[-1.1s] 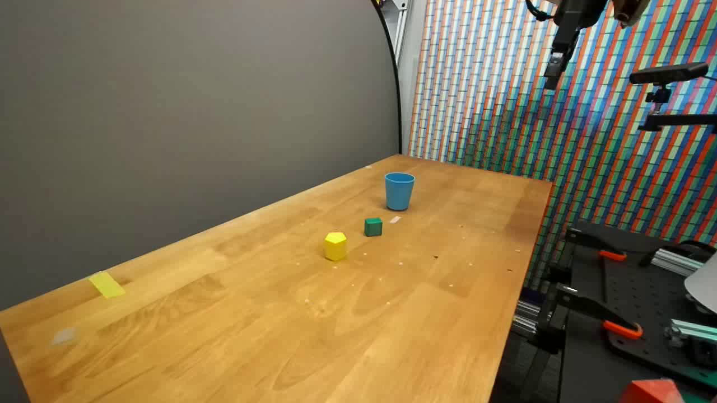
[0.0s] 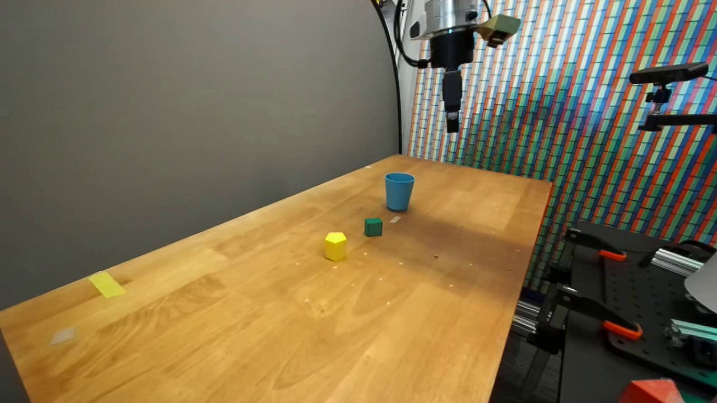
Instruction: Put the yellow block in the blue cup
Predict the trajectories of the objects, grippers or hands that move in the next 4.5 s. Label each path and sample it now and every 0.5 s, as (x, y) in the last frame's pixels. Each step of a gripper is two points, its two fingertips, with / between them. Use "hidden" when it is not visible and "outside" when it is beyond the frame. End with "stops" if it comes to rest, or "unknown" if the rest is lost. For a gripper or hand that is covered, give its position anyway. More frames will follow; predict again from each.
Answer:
yellow block: (335, 246) (335, 246) (335, 246) (335, 246) (335, 246) (337, 243) (361, 201) (385, 158) hidden hidden
black robot gripper: (453, 132)/(454, 128) (384, 177)/(386, 169) (341, 219)/(345, 206) (339, 232)/(343, 219) (338, 244)/(341, 232) (338, 252)/(341, 241) (360, 208)/(366, 200) (381, 165)/(391, 158) (388, 154)/(401, 148) (387, 161)/(404, 152)

